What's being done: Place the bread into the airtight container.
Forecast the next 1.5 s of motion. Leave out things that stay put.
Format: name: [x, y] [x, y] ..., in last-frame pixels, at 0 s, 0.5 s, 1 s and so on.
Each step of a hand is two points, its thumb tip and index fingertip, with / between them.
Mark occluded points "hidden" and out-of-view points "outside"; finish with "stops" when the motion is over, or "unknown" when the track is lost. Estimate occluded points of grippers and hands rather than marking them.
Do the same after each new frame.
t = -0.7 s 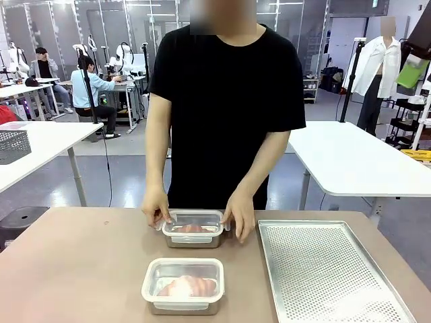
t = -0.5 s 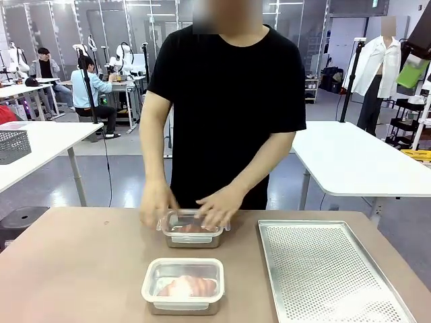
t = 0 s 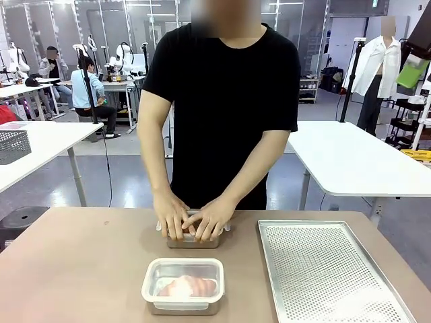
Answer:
hand on the left: [189, 211]/[194, 234] [185, 223]/[155, 242] [174, 218]/[157, 234] [166, 199]/[166, 203]
hand on the right: [189, 212]/[182, 227] [204, 225]/[215, 242] [221, 220]/[232, 235] [276, 188]/[294, 196]

